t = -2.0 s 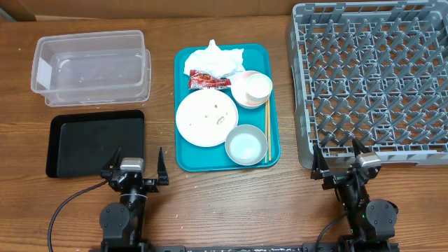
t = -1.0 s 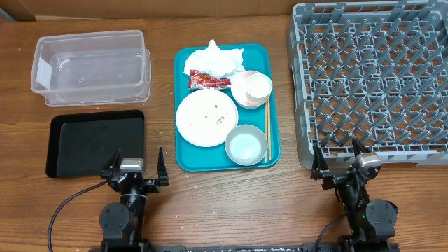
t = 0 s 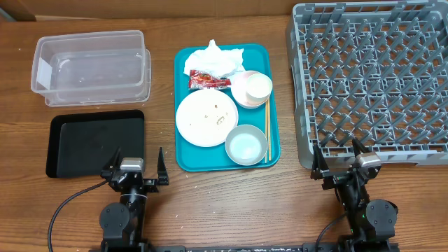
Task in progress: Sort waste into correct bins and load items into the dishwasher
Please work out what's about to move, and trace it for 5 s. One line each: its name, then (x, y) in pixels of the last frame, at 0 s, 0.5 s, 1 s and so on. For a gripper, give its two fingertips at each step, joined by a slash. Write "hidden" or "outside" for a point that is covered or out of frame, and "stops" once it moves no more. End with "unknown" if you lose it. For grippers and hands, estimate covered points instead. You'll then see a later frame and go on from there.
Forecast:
robot's left gripper: (121, 148)/(159, 148) (121, 148)/(159, 148) (155, 143)/(186, 156) (145, 136)/(181, 155) (134, 98)/(173, 103) (170, 104)/(206, 104) (166, 75)/(204, 75) (182, 73)/(215, 71) (178, 79)/(204, 69) (186, 81)/(210, 77) (193, 82)/(198, 81)

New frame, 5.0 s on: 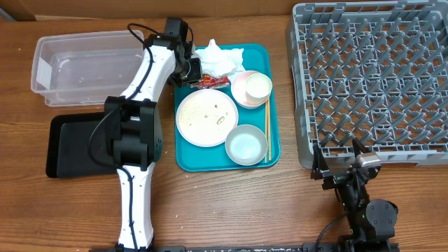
red snack wrapper: (209, 81) (211, 82) (197, 54) (153, 48) (112, 48) hidden hidden hidden (96, 70) stops
robot's left gripper: (193, 82)/(198, 81) (196, 81)/(196, 81) (181, 60)/(181, 60) (132, 54)/(132, 54) (85, 67)/(86, 67) (59, 76)/(82, 54) (108, 63)/(130, 50) (173, 56)/(192, 53) (196, 73)/(214, 71) (192, 77)/(205, 76) (195, 83)/(195, 83)

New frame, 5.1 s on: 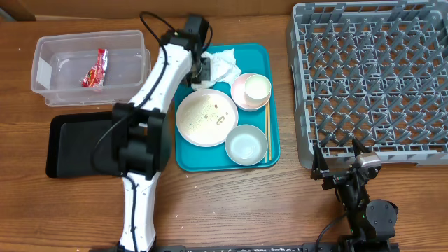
crumpled white napkin: (209, 68) (196, 59) (112, 35) (103, 58) (98, 69) stops
crumpled white napkin: (218, 69) (217, 68) (217, 68) (217, 68) (217, 68) (217, 68) (217, 68) (196, 62) (162, 51) (128, 41) (113, 49)
robot's left gripper: (194, 78)/(194, 78) (182, 55)/(182, 54) (88, 42)/(88, 42) (79, 62)/(87, 56) (91, 59)/(98, 54) (170, 49)/(182, 46) (207, 68)/(221, 69) (208, 75)/(220, 77) (210, 74)/(210, 74) (136, 26)/(136, 26) (96, 58)/(99, 56)

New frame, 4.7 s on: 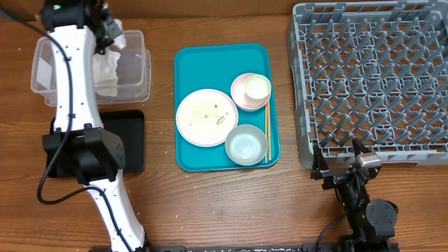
crumpled white napkin: (114, 36) (113, 57) (112, 70) stops
robot's left gripper: (105, 41)/(105, 41) (94, 63)/(103, 55) (102, 66)/(113, 58) (130, 53)/(143, 46) (148, 66)/(160, 62) (59, 102)/(89, 72) (62, 102)/(91, 71) stops
robot's right gripper: (316, 146)/(353, 139) (316, 146)/(353, 139) (316, 146)/(353, 139) (316, 146)/(353, 139) (316, 146)/(353, 139) (316, 146)/(353, 139) (315, 144)/(352, 135) (319, 193)/(337, 152) (332, 108)/(366, 87) (242, 51)/(275, 37) (225, 74)/(247, 65)

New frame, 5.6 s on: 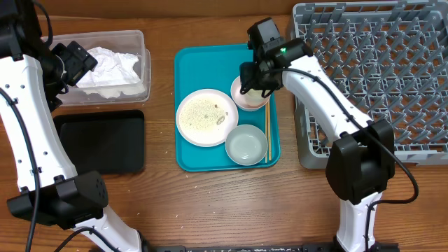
white cup: (257, 88) hidden hidden hidden hidden (346, 38) (378, 29) (360, 49) (355, 59) (354, 66) (354, 66)
robot's right gripper: (243, 85)/(261, 84) (233, 93)/(250, 90) (243, 93)/(253, 92) (246, 96)/(247, 96) (258, 74)/(258, 74) (358, 28)/(358, 28) (381, 21)/(381, 21) (364, 45)/(364, 45) (386, 51)/(387, 61) (395, 51)/(397, 61) (351, 33)/(366, 37)

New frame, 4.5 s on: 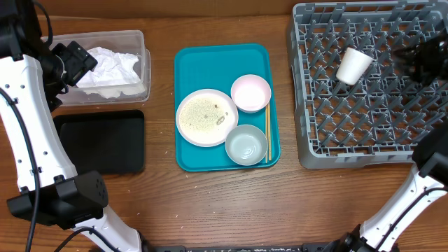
white cup: (354, 66) (354, 66) (354, 66) (357, 71) (362, 68) (379, 42) (376, 37) (359, 50) (366, 55) (368, 61) (370, 65)
robot's right gripper: (395, 51)/(397, 61) (351, 33)/(366, 37) (345, 48)/(366, 47) (346, 69)/(362, 69) (350, 73)/(350, 73) (364, 26)/(364, 26) (369, 32)/(369, 32) (364, 41)/(364, 42) (373, 45)/(372, 50) (397, 60)/(402, 72) (369, 38)/(369, 38)

